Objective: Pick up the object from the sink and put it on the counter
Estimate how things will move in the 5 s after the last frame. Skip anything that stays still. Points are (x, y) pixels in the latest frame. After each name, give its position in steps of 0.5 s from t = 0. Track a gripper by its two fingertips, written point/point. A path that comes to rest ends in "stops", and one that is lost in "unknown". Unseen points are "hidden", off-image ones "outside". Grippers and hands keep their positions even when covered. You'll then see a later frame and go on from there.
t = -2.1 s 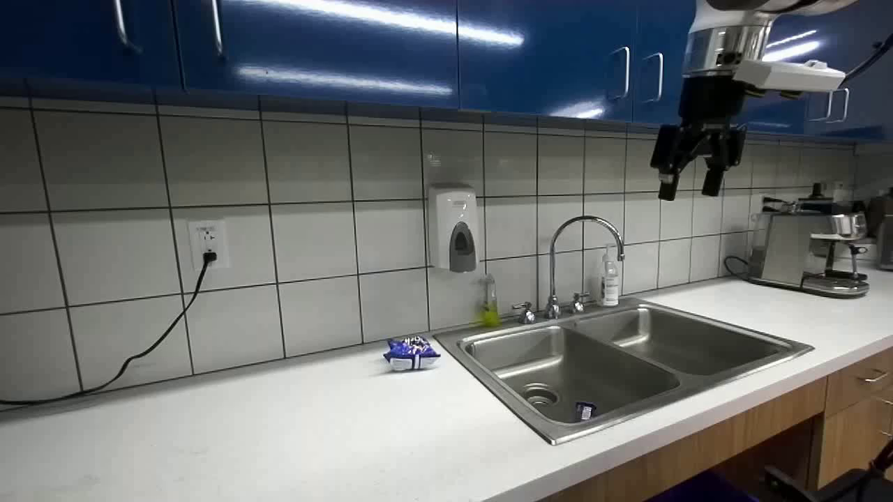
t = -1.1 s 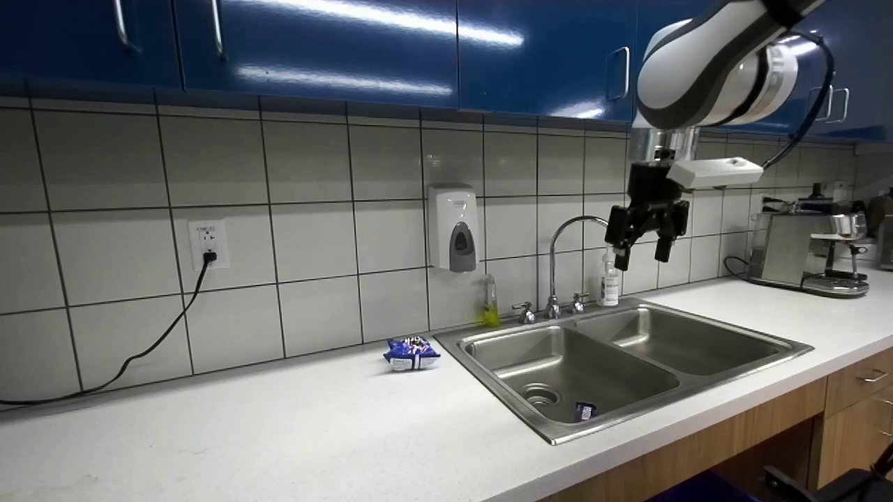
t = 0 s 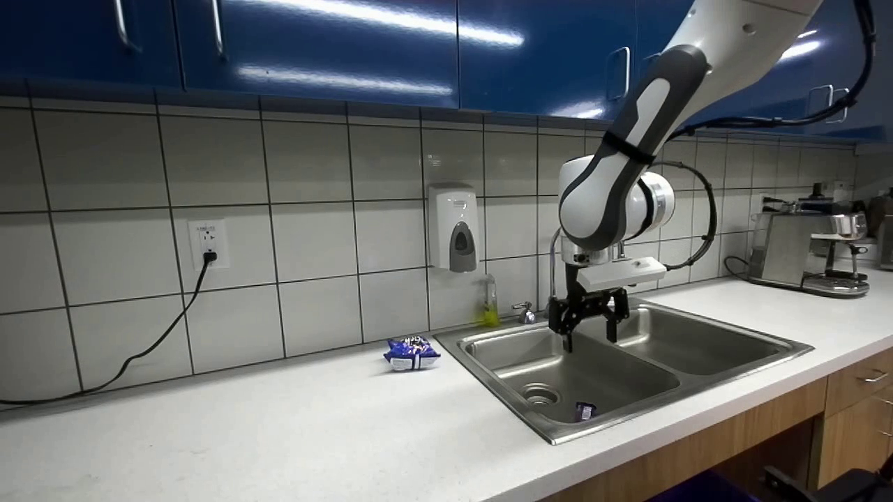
gripper: (609, 339)/(571, 350) (599, 354)/(560, 362) (603, 365)/(566, 373) (612, 390)/(575, 399) (608, 401)/(570, 408) (607, 398)/(569, 401) (609, 402)/(570, 403) (614, 410)/(574, 410) stops

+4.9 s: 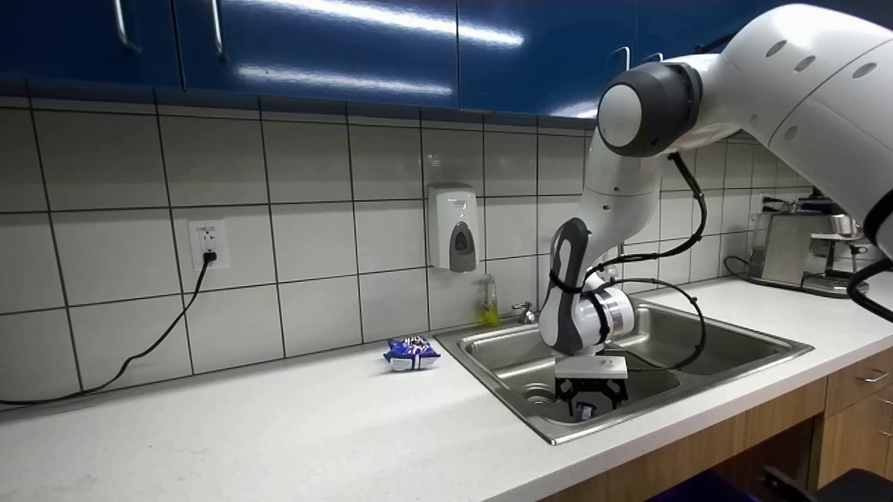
purple and red snack bar: (587, 417) (587, 417) (587, 417) (587, 417) (586, 417) (586, 414) (585, 397) (577, 380) (568, 370) (558, 369) (539, 381)
gripper: (613, 414)/(574, 414) (602, 420)/(563, 421) (604, 418)/(566, 419) (596, 418)/(571, 418) (593, 419)/(574, 419) (593, 417)/(575, 417) (594, 396)/(576, 397) (586, 378)/(568, 380) (577, 368)/(559, 371) (565, 366)/(547, 370) (541, 375)/(523, 381)

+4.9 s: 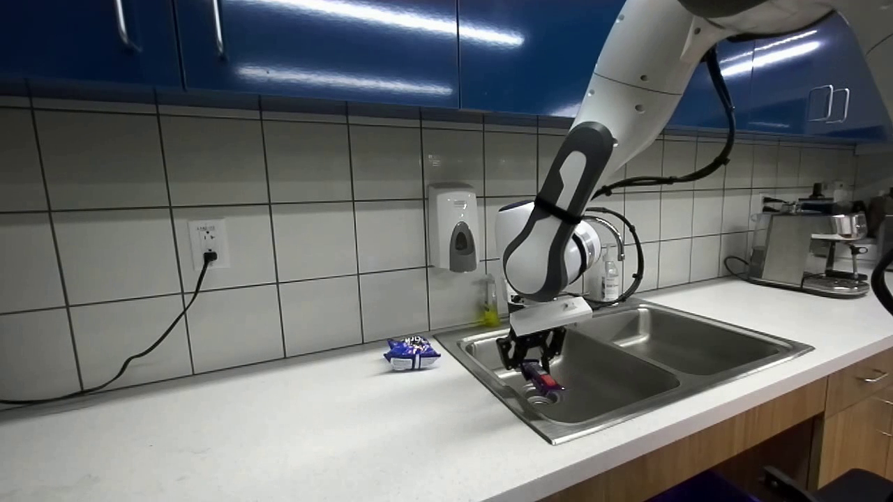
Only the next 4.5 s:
purple and red snack bar: (541, 379) (521, 395) (500, 413) (484, 431) (477, 436) stops
gripper: (545, 373)/(527, 379) (520, 388)/(502, 396) (494, 405)/(477, 415) (478, 423)/(461, 434) (477, 418)/(447, 435) (488, 407)/(452, 425) (494, 396)/(459, 414) (498, 384)/(463, 401) (517, 368)/(480, 382) (556, 356)/(516, 368)

